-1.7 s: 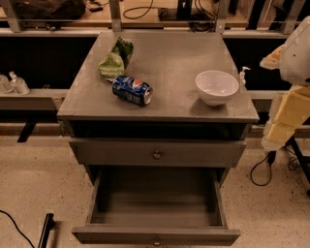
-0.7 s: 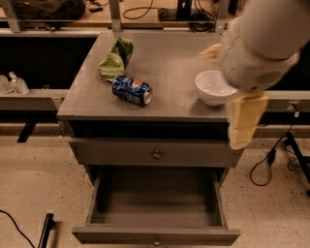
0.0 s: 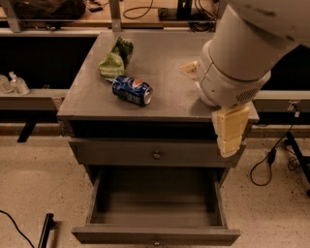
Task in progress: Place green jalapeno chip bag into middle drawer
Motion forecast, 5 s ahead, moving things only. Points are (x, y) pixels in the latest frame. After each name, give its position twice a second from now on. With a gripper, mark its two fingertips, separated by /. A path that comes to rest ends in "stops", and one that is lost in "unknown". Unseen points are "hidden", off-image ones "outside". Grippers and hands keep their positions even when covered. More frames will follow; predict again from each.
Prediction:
robot gripper with yellow fingers: (180, 68)/(226, 155) (158, 56)/(213, 131) (123, 24)/(186, 88) (111, 22)/(170, 80) (109, 22)/(164, 75) (112, 22)/(164, 70) (115, 22)/(164, 65) (111, 27)/(156, 67) (106, 30)/(144, 65) (111, 41)/(128, 58) (112, 41)/(121, 49)

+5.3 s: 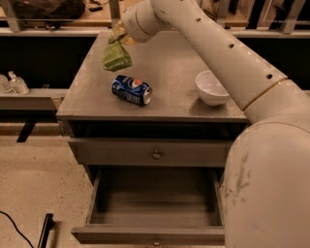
green jalapeno chip bag: (116, 51) (108, 41) (101, 42) (113, 73) (125, 88) (124, 95) (121, 112) (159, 134) (171, 141) (171, 174) (173, 190)
robot gripper with yellow fingers: (112, 37)/(118, 42) (105, 24)/(110, 30) (98, 27)/(105, 33) (111, 59)/(118, 65) (123, 75)/(129, 82) (120, 82)/(127, 89) (117, 102)/(124, 109) (155, 122)/(162, 129) (167, 129)/(173, 136) (168, 166)/(175, 173) (171, 182)/(178, 190)

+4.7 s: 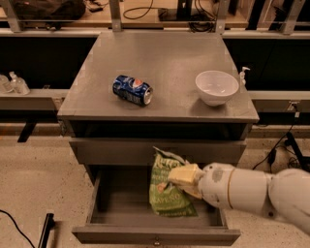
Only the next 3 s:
green jalapeno chip bag: (170, 185) (174, 192) (179, 198) (183, 204) (186, 205) (186, 205) (183, 207)
robot gripper with yellow fingers: (168, 178)/(175, 186) (173, 184)/(180, 192) (178, 190)/(184, 198) (184, 195)/(189, 202) (186, 195)/(191, 202) (185, 192)/(191, 205) (181, 184)/(191, 212)

